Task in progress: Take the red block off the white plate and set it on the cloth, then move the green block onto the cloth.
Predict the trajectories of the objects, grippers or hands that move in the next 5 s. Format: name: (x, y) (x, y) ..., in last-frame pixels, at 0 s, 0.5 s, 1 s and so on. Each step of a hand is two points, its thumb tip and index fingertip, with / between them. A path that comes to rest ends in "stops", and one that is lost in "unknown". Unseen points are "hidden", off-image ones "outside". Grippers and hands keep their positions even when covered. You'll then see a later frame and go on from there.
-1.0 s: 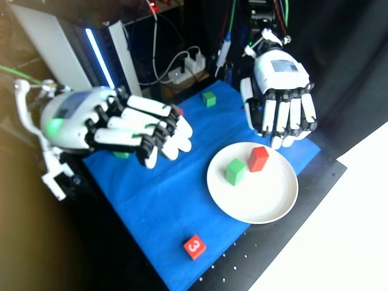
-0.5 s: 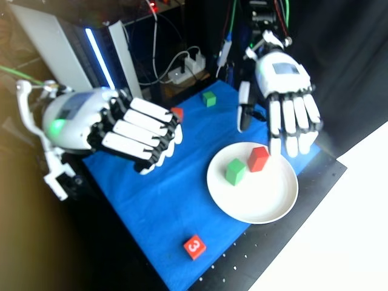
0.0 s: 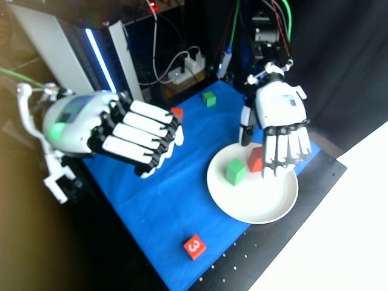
red rectangular block: (258, 159) (257, 158) (257, 157) (260, 132) (243, 121) (220, 115) hidden hidden hidden hidden (188, 131)
left robot hand: (150, 127)/(179, 144) (150, 128)/(179, 145) (150, 128)/(177, 145) (150, 127)/(178, 144) (150, 127)/(178, 143) (150, 127)/(177, 143) (161, 129)/(191, 144) (174, 133)/(207, 146) (188, 136)/(224, 148) (213, 149)/(244, 155) (226, 159)/(253, 162)
right robot hand: (244, 144)/(267, 177) (251, 150)/(265, 168) (253, 150)/(261, 165) (254, 122)/(263, 141) (239, 112)/(244, 129) (219, 108)/(221, 121) (223, 102)/(231, 114) (232, 96)/(250, 106) (242, 90)/(269, 98) (247, 91)/(277, 99) (247, 92)/(275, 101)

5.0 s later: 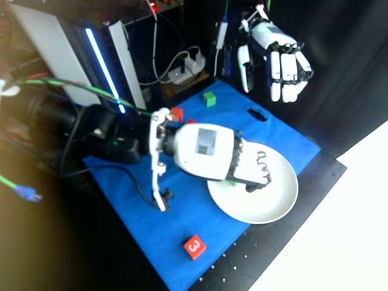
green rectangular block: (235, 172) (235, 172) hidden hidden hidden (196, 156) (179, 157) (167, 157) (167, 159) (173, 160) (177, 161)
left robot hand: (226, 159)/(253, 162) (227, 162)/(254, 165) (228, 166)/(251, 168) (228, 168)/(246, 169) (223, 156)/(247, 155) (191, 149)/(214, 148) (168, 149)/(190, 149) (156, 149)/(177, 151) (142, 137)/(148, 124) (121, 119)/(106, 77) (104, 104)/(72, 40)
right robot hand: (247, 92)/(275, 101) (249, 92)/(274, 101) (251, 90)/(265, 96) (254, 89)/(260, 90) (248, 90)/(270, 100) (252, 86)/(261, 87) (256, 82)/(261, 81) (256, 81)/(262, 80) (254, 67)/(267, 60) (253, 42)/(277, 27) (252, 22)/(285, 0)

